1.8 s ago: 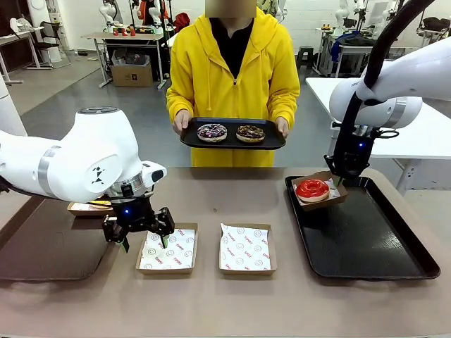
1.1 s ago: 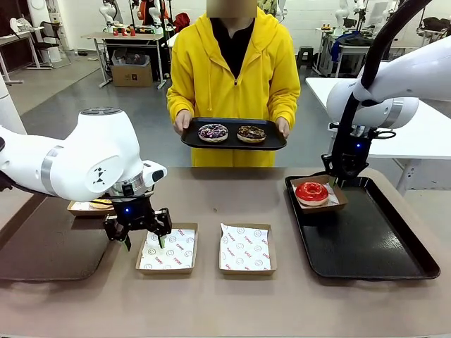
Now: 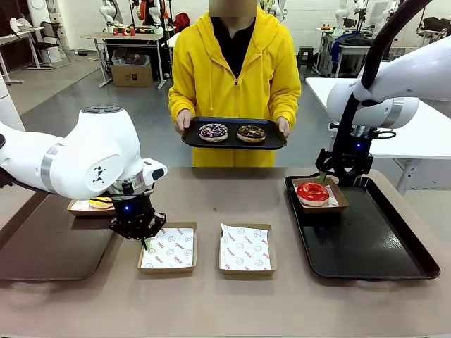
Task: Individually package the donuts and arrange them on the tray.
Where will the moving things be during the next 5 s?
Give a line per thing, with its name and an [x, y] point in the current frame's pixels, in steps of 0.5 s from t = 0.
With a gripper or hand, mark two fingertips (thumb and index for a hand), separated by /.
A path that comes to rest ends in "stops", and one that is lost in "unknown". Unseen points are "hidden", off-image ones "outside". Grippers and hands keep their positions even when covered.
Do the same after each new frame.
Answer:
paper-lined cardboard box: [168, 247] [174, 215] [177, 190] [177, 177] [176, 174] stops
chocolate donut with white drizzle: [214, 132] [213, 132] [212, 132] [211, 132] [209, 130] [207, 129] [208, 127] [203, 124] [188, 161] [186, 165] [185, 170]
chocolate donut with sprinkles: [252, 133] [251, 133] [250, 133] [249, 134] [247, 132] [245, 131] [245, 132] [247, 133] [248, 134] [243, 134] [237, 134]
small black serving tray: [234, 133] [233, 133] [232, 133] [231, 133] [229, 132] [228, 131] [228, 132] [230, 133] [231, 134] [225, 134] [220, 134]
hand on the left: [186, 127]/[183, 134] [185, 127]/[182, 134] [184, 127]/[181, 134] [184, 127]/[180, 134] [197, 117]/[191, 125] [209, 113]/[204, 121] [214, 125]/[223, 129] [211, 123]/[221, 125] [198, 152]/[209, 157] [188, 143]/[193, 149] [177, 134]/[177, 140]
hand on the right: [282, 131]/[286, 138] [281, 131]/[285, 138] [280, 131]/[284, 137] [279, 131]/[283, 138] [277, 130]/[281, 138] [275, 130]/[279, 137] [275, 130]/[280, 137] [276, 131]/[281, 138] [277, 132]/[281, 139] [271, 132]/[276, 139] [266, 133]/[271, 139]
robot's left gripper: [147, 247]/[146, 247] [151, 227]/[150, 227] [153, 185]/[153, 185] [155, 172]/[155, 172] [155, 167]/[155, 167] stops
robot's right gripper: [350, 185]/[322, 181] [358, 176]/[331, 166] [413, 161]/[399, 136] outside outside stops

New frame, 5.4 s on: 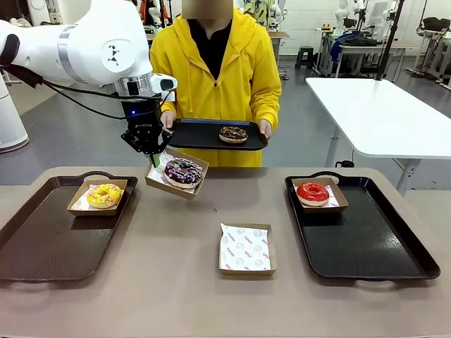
paper-lined cardboard box: [177, 173] [144, 163] [89, 175] [56, 192] [48, 197] [44, 201] [40, 204] [36, 216] [34, 234] [35, 233] [38, 232]
chocolate donut with white drizzle: [183, 173] [151, 165] [100, 175] [67, 190] [58, 196] [53, 199] [48, 203] [44, 215] [41, 234] [42, 233] [45, 231]
chocolate donut with sprinkles: [233, 134] [231, 134] [233, 134] [241, 136] [246, 136] [247, 135] [248, 133] stops
small black serving tray: [216, 134] [213, 134] [215, 134] [223, 136] [228, 136] [229, 134] stops
hand on the left: [169, 127]/[165, 134] [166, 128]/[162, 135] [168, 128]/[163, 135] [175, 129]/[171, 136] [180, 129]/[176, 136] [182, 127]/[178, 134] [184, 126]/[180, 132] stops
hand on the right: [262, 133]/[267, 139] [260, 131]/[265, 138] [263, 131]/[268, 138] [271, 133]/[275, 140] [276, 133]/[280, 140] [277, 132]/[281, 139] [279, 131]/[283, 138] stops
robot's left gripper: [156, 165]/[156, 165] [138, 154]/[138, 154] [62, 163]/[61, 163] [30, 185]/[29, 185] [28, 187]/[27, 187] [28, 187]/[27, 187] [18, 197]/[17, 197] [8, 212]/[7, 212] [8, 227]/[7, 227] [8, 227]/[8, 227] [13, 224]/[12, 224]
robot's right gripper: outside [449, 178]/[450, 146] [400, 164]/[385, 138] [348, 193]/[324, 177] [344, 199]/[321, 183] [343, 198]/[320, 182] [323, 203]/[290, 194] [303, 223]/[264, 222] [299, 237]/[261, 238] [298, 238]/[260, 239] [295, 249]/[258, 249]

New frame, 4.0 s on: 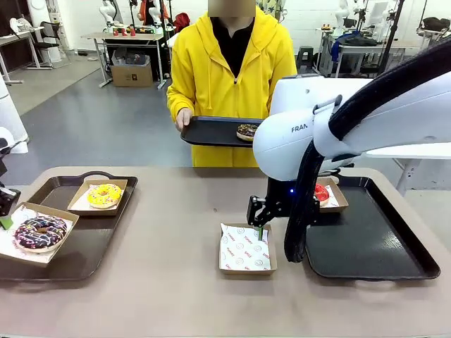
paper-lined cardboard box: [34, 234] [35, 233] [38, 232] [44, 228] [46, 233] [49, 238] stops
paper-lined cardboard box: [247, 249] [247, 249] [247, 249] [247, 249] [247, 249] [247, 249] [249, 249] [251, 249] [250, 225] [247, 184] [241, 167]
chocolate donut with white drizzle: [41, 234] [42, 233] [45, 231] [53, 228] [55, 232] [57, 236] stops
hand on the left: [186, 125]/[182, 132] [186, 125]/[182, 132] [186, 125]/[182, 132] [185, 124]/[181, 131] [185, 124]/[181, 131] [185, 125]/[180, 131] [185, 125]/[180, 131] [184, 125]/[180, 132] [184, 124]/[178, 133] [183, 123]/[175, 136] [221, 119]/[218, 130]
robot's left gripper: [8, 227]/[7, 227] [8, 227]/[8, 227] [13, 224]/[12, 224] [20, 224]/[20, 224] [25, 226]/[25, 226] [41, 223]/[10, 225] [40, 224]/[12, 226] [42, 222]/[6, 224] [28, 188]/[7, 206] outside outside
robot's right gripper: [299, 237]/[261, 238] [298, 238]/[260, 239] [295, 249]/[258, 249] [290, 251]/[254, 250] [291, 253]/[255, 251] [282, 255]/[263, 254] [278, 256]/[273, 256] [276, 257]/[275, 257] [280, 233]/[279, 233] [282, 180]/[281, 179] [265, 163]/[265, 163]

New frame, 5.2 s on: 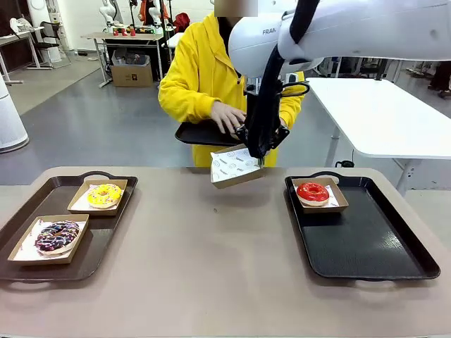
paper-lined cardboard box: [237, 165] [233, 164] [233, 164] [233, 163] [246, 159] [278, 149] [315, 163] [351, 204] [346, 209] [348, 212] [354, 223]
chocolate donut with sprinkles: [245, 130] [249, 130] [242, 143] [235, 157] [243, 159] [273, 149] [309, 163] [344, 206] [339, 212] [341, 214] [348, 224]
small black serving tray: [228, 130] [232, 132] [233, 134] [234, 137] [230, 139] [220, 140] [215, 140] [221, 138] [253, 132] [284, 120] [305, 110]
hand on the left: [246, 116]/[247, 125] [244, 127]/[256, 131] [244, 136]/[250, 145] [243, 146]/[244, 159] [227, 147]/[224, 159] [189, 140]/[186, 149] [167, 136]/[163, 143] [172, 136]/[169, 143] [209, 133]/[210, 142] [254, 125]/[255, 131] [290, 117]/[290, 122]
hand on the right: [277, 127]/[282, 134] [280, 131]/[285, 139] [280, 131]/[284, 138] [280, 132]/[284, 138] [275, 132]/[280, 139] [268, 134]/[273, 140] [264, 134]/[268, 141] [268, 132]/[273, 138] [292, 121]/[293, 125] [311, 106]/[305, 110] [318, 93]/[311, 98]
robot's right gripper: [262, 163]/[261, 163] [257, 162]/[257, 162] [257, 161]/[257, 161] [257, 161]/[257, 161] [257, 161]/[257, 161] [277, 142]/[277, 142] [359, 157]/[359, 157] [378, 204]/[377, 204] [370, 210]/[369, 210] [370, 208]/[370, 208] [378, 220]/[378, 220]

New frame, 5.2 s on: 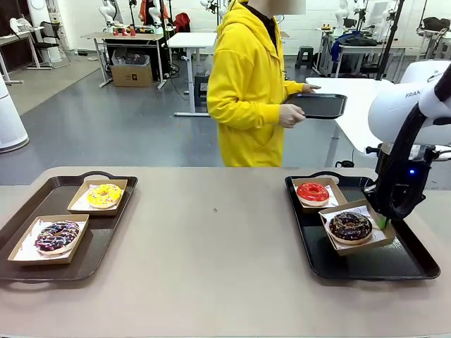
paper-lined cardboard box: [357, 227] [358, 231] [359, 235] [361, 239] stops
chocolate donut with sprinkles: [350, 227] [352, 231] [353, 235] [354, 239] stops
small black serving tray: [313, 106] [335, 112] [358, 119] [381, 125] [390, 129] stops
hand on the left: [304, 113]/[304, 118] [332, 120]/[334, 126] [360, 127]/[364, 134] [388, 133]/[393, 142] [400, 135]/[404, 146] stops
hand on the right: [321, 87]/[314, 93] [334, 92]/[327, 98] [348, 98]/[341, 103] [362, 103]/[354, 108] [359, 116]/[373, 110] stops
robot's right gripper: [384, 228]/[384, 228] [388, 237]/[383, 237] [392, 237]/[376, 235] [402, 234]/[368, 230] [404, 233]/[367, 229] [404, 233]/[367, 230] [403, 234]/[366, 230] [401, 202]/[384, 182] [439, 181]/[450, 146] [450, 187]/outside [450, 189]/outside

